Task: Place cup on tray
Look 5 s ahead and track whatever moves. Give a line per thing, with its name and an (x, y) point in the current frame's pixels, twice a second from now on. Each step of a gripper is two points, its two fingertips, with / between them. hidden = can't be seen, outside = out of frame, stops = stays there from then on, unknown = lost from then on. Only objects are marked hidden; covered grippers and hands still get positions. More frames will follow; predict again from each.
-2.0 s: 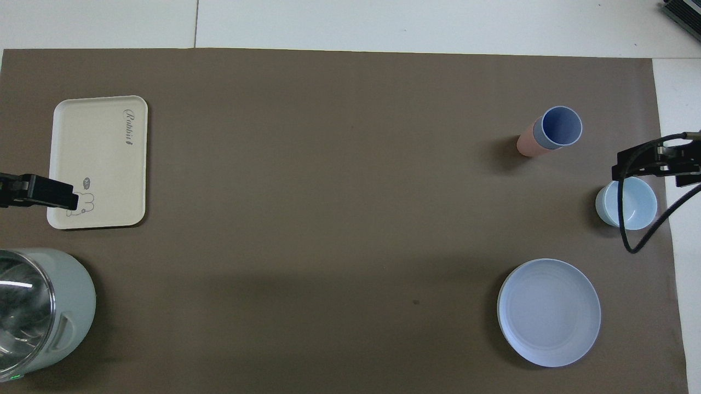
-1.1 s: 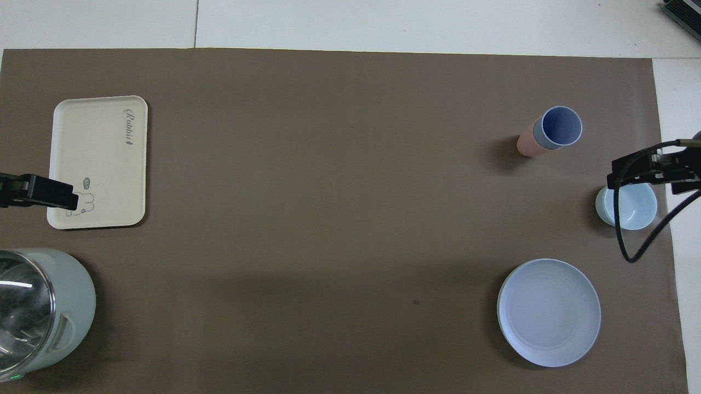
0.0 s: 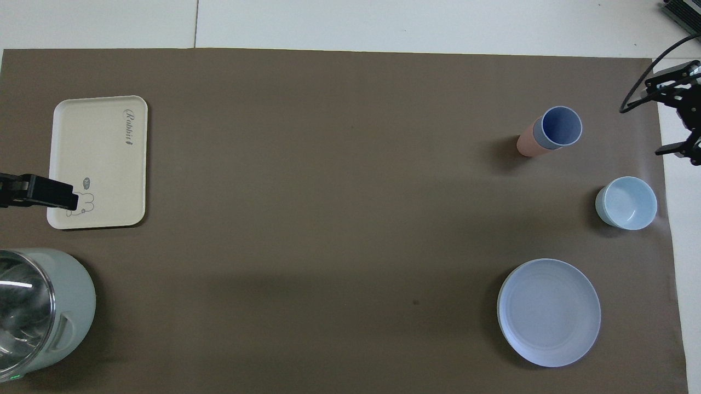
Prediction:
blue cup: (552, 130) (552, 130) (552, 130) (552, 130) (552, 130) (551, 132) (544, 134) (507, 146) (441, 159) (375, 161) (343, 159)
pink cup: (542, 137) (542, 137) (542, 137) (542, 137) (542, 137) (541, 138) (537, 139) (503, 148) (443, 160) (379, 162) (349, 160)
robot's left gripper: (70, 202)/(6, 201) (70, 202)/(6, 201) (70, 202)/(6, 201) (70, 202)/(6, 201) (70, 202)/(6, 201) (70, 202)/(6, 201) (70, 202)/(6, 201) (70, 202)/(6, 201) (70, 202)/(6, 201) (115, 188)/(56, 191) (271, 173)/(218, 188)
robot's right gripper: (658, 145)/(635, 100) (633, 138)/(617, 98) (589, 143)/(582, 106) (564, 156)/(558, 120) (547, 159)/(544, 123) (542, 163)/(540, 127) (526, 160)/(524, 125) (495, 166)/(490, 133) (436, 185)/(426, 151) (375, 184)/(368, 145) (341, 183)/(338, 143)

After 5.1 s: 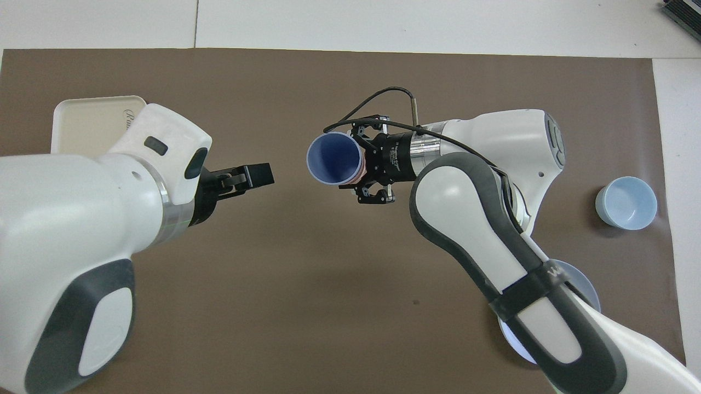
blue cup: (337, 159) (341, 155) (341, 155) (332, 152) (306, 144) (225, 141) (62, 143) (78, 161) (92, 168) stops
pink cup: (344, 160) (346, 158) (347, 157) (348, 155) (352, 152) (391, 145) (478, 134) (522, 144) (539, 147) (545, 150) (547, 150)
robot's left gripper: (284, 171)/(234, 187) (313, 153)/(274, 169) (329, 150)/(299, 164) (321, 155)/(318, 156) (289, 150)/(287, 152) (139, 130)/(136, 132) (28, 145)/(25, 145) (62, 164)/(60, 165) (76, 168)/(72, 168) (82, 160)/(49, 160) (71, 166)/(22, 158)
robot's right gripper: (341, 182)/(338, 142) (342, 181)/(340, 141) (343, 181)/(340, 140) (345, 178)/(342, 138) (348, 175)/(346, 135) (393, 156)/(395, 116) (465, 156)/(471, 122) (511, 163)/(517, 132) (526, 166)/(534, 136) (535, 169)/(544, 133) (568, 176)/(566, 138)

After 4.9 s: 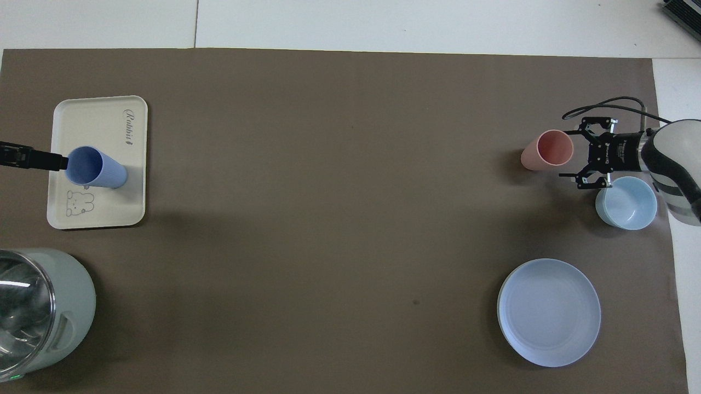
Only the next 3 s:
robot's left gripper: (62, 162)/(13, 154) (136, 192)/(86, 185) (132, 203)/(77, 197) (105, 201)/(44, 194) (103, 196)/(43, 189) (101, 193)/(41, 187) (94, 192)/(32, 187)
robot's right gripper: (560, 172)/(563, 134) (611, 175)/(588, 145) (643, 184)/(602, 162) (627, 185)/(575, 170) (656, 180)/(597, 168) (660, 182)/(600, 171) (663, 188)/(602, 179)

